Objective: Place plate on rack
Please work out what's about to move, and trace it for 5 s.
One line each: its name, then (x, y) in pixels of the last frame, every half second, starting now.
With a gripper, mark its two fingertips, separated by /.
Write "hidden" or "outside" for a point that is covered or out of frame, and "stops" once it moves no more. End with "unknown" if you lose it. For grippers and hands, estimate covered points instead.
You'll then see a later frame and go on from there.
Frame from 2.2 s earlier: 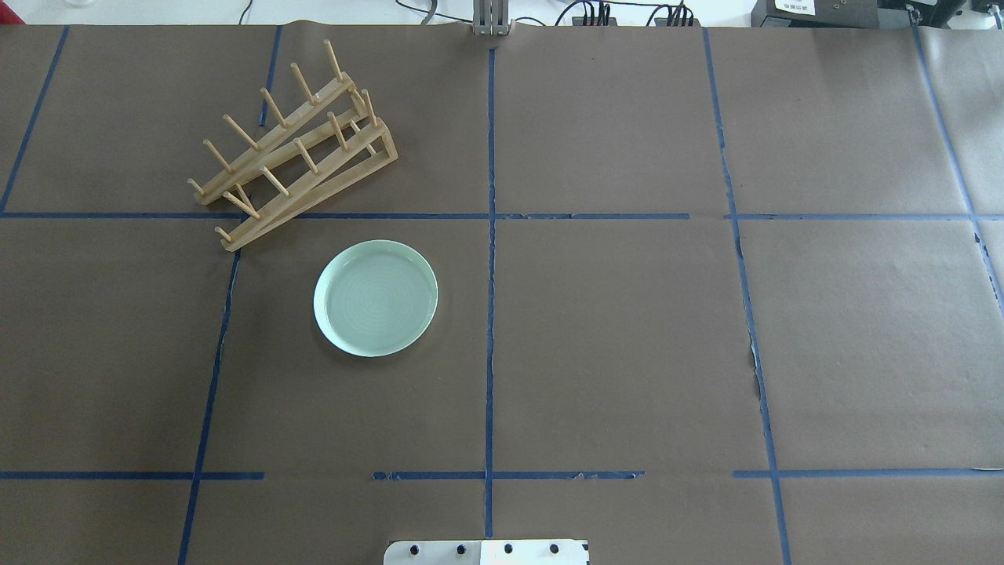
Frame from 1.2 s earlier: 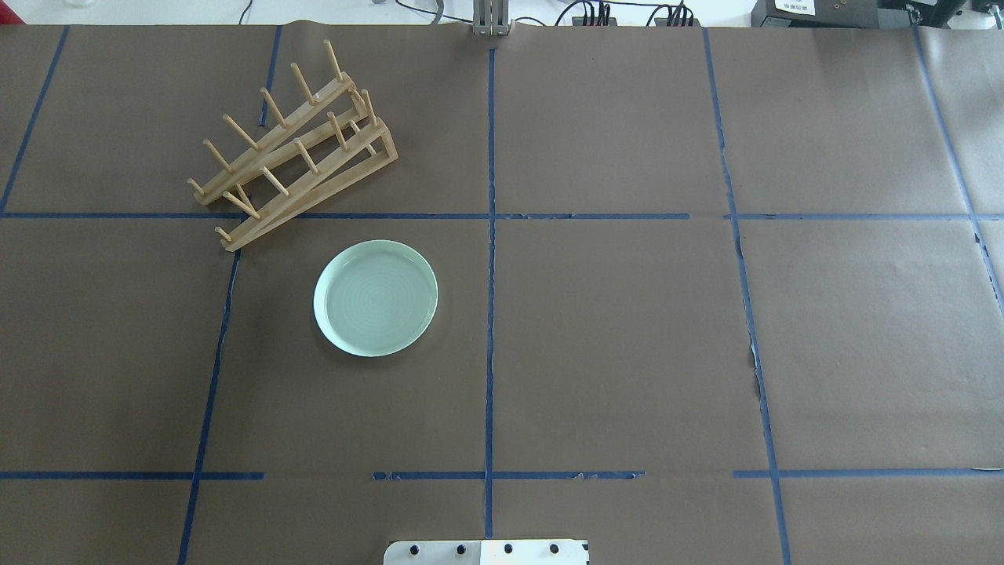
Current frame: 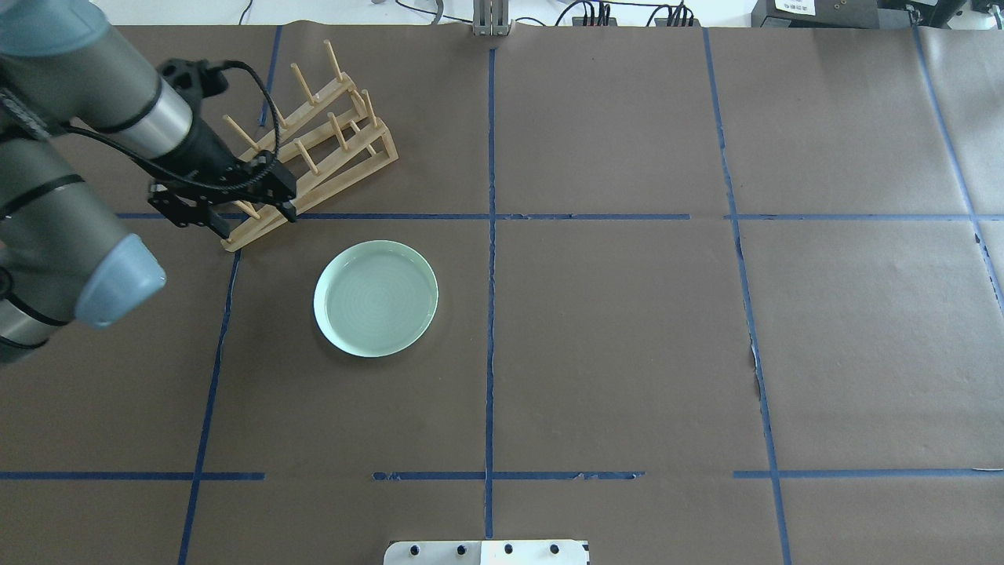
pale green plate: (375, 298) (375, 298) (375, 298) (375, 298) (375, 298) (373, 295) (370, 244) (367, 152) (351, 89) (324, 20) (314, 13)
robot's left gripper: (228, 230)/(288, 216) (346, 276)/(404, 259) (393, 285)/(449, 270) (405, 293)/(456, 281) (407, 291)/(448, 282) (422, 290)/(433, 287) (431, 255)/(435, 254) (415, 119)/(417, 118) outside outside outside

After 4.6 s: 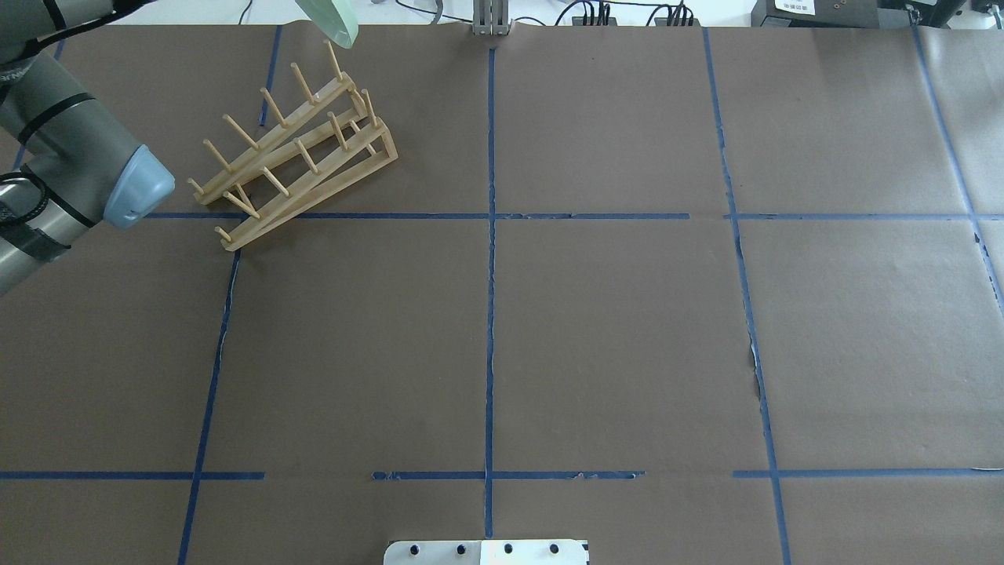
pale green plate: (317, 0) (313, 17) (310, 35) (320, 63) (324, 72) (328, 81) stops
robot's left gripper: outside outside outside (311, 13)/(311, 11) (318, 34)/(319, 32) (321, 43)/(321, 41) (321, 51)/(332, 27) (270, 22)/outside (112, 11)/outside outside outside

